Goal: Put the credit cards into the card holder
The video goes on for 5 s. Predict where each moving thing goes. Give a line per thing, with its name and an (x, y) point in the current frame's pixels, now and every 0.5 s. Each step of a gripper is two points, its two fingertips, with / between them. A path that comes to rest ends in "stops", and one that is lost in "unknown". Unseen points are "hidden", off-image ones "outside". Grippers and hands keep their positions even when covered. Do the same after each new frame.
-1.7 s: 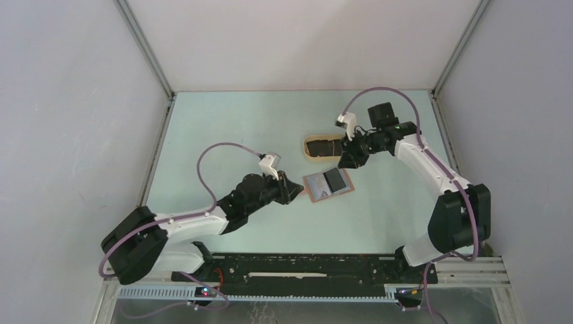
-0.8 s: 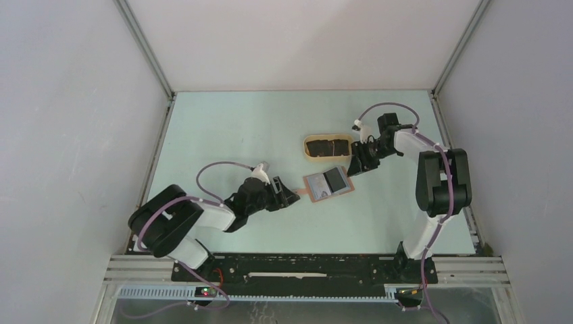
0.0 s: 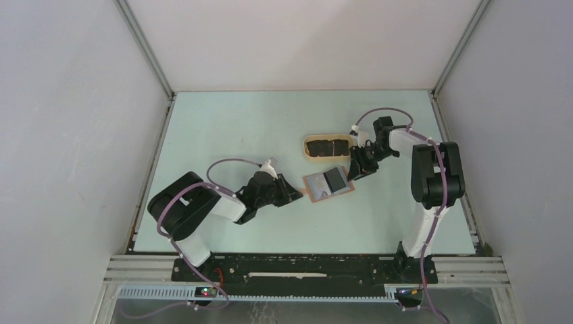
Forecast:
brown leather card holder: (329, 184) (325, 185) (321, 187) (321, 190) (321, 192) (321, 192) (321, 192) (321, 191) (318, 190) (316, 190) (321, 189)
robot's left gripper: (300, 195)/(301, 194) (304, 192)/(304, 192) (313, 183)/(313, 183) (334, 188)/(334, 188) (338, 191)/(344, 190) (347, 192)/(350, 191) (349, 194)/(351, 194) (326, 188)/(330, 191) (285, 193)/(291, 193) (296, 196)/(296, 196) (309, 196)/(313, 195)
robot's right gripper: (348, 180)/(353, 179) (344, 181)/(348, 180) (330, 191)/(333, 190) (350, 173)/(354, 172) (346, 169)/(348, 168) (339, 165)/(340, 164) (327, 165)/(328, 165) (331, 162)/(332, 162) (334, 170)/(335, 169) (335, 181)/(336, 180) (332, 188)/(332, 188)

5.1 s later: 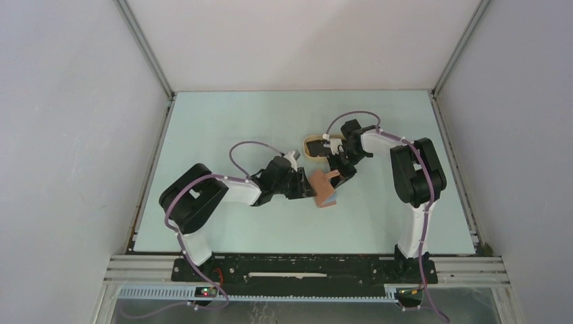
brown leather card holder: (323, 189) (322, 190) (322, 192) (320, 195) (315, 191) (305, 190) (314, 197) hidden (322, 207) stops
robot's left gripper: (311, 195)/(316, 194) (312, 192)/(320, 189) (317, 192)/(322, 188) (319, 194)/(321, 192) (308, 192)/(312, 193) (300, 178)/(303, 182) (317, 194)/(321, 203) (314, 193)/(327, 214) (285, 175)/(299, 179) (303, 183)/(309, 183) (308, 183)/(311, 184)
robot's right gripper: (332, 188)/(332, 188) (330, 190)/(331, 190) (330, 192)/(331, 192) (331, 189)/(332, 189) (350, 163)/(351, 162) (362, 153)/(363, 152) (363, 152)/(364, 152) (364, 153)/(365, 152) (343, 189)/(342, 185) (326, 191)/(326, 191) (329, 198)/(329, 198)

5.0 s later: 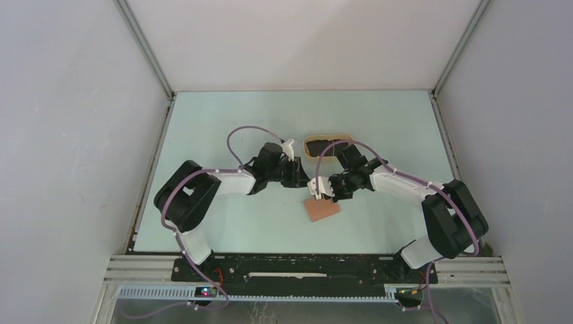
robot's left gripper: (308, 183)/(312, 184) (312, 181)/(315, 181) (313, 183)/(315, 183) (314, 184)/(316, 184) (315, 181)/(316, 181) (312, 183)/(316, 182) (313, 184)/(315, 184) (315, 182)/(316, 182) (318, 182)/(318, 182) (319, 190)/(319, 190) (318, 195)/(318, 195)

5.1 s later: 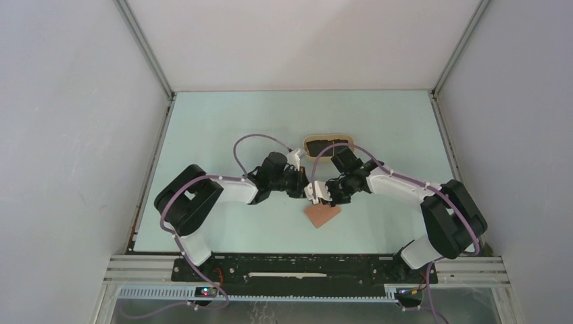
robot's left gripper: (318, 195)/(318, 195) (317, 196)/(317, 196) (316, 200)/(316, 200) (316, 202)/(316, 202) (315, 201)/(315, 201) (317, 204)/(317, 204) (318, 205)/(318, 205) (318, 206)/(318, 206) (315, 206)/(319, 206) (299, 202)/(305, 203) (302, 216)/(307, 216)
robot's right gripper: (327, 204)/(327, 204) (329, 217)/(324, 208) (332, 222)/(325, 213) (330, 221)/(325, 213) (328, 220)/(323, 213) (328, 220)/(323, 212) (328, 220)/(323, 212) (326, 219)/(323, 212) (326, 219)/(322, 210) (327, 203)/(326, 193) (323, 203)/(324, 198)

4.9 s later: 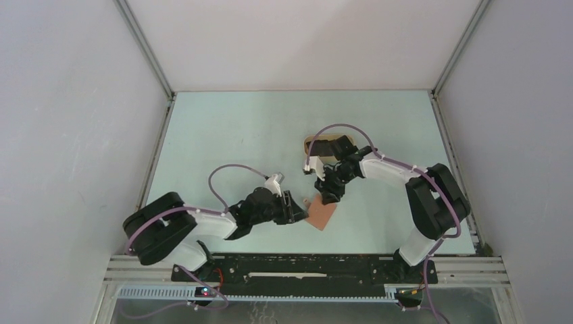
robot's left gripper: (301, 215)/(308, 215) (311, 216)/(311, 216) (306, 206)/(306, 206) (297, 194)/(299, 194) (270, 176)/(288, 182) (267, 185)/(285, 189) stops
robot's right gripper: (323, 203)/(323, 197) (325, 197)/(326, 196) (329, 198)/(330, 196) (330, 204)/(332, 196) (324, 185)/(321, 163) (316, 192)/(314, 179) (314, 192)/(313, 184) (313, 192)/(313, 188) stops

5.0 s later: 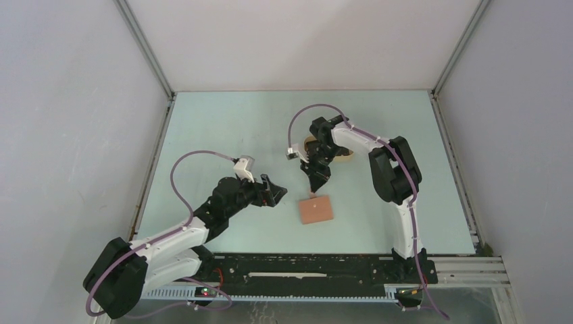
robot's left gripper: (268, 186)/(285, 189) (268, 186)/(285, 189) (268, 187)/(285, 190) (279, 189)/(287, 191) (300, 207)/(302, 207) (310, 204)/(312, 204) stops
robot's right gripper: (313, 191)/(312, 190) (312, 191)/(312, 189) (312, 190)/(312, 190) (313, 191)/(313, 191) (313, 191)/(313, 191) (313, 192)/(313, 192) (314, 197)/(314, 197) (316, 203)/(316, 203) stops

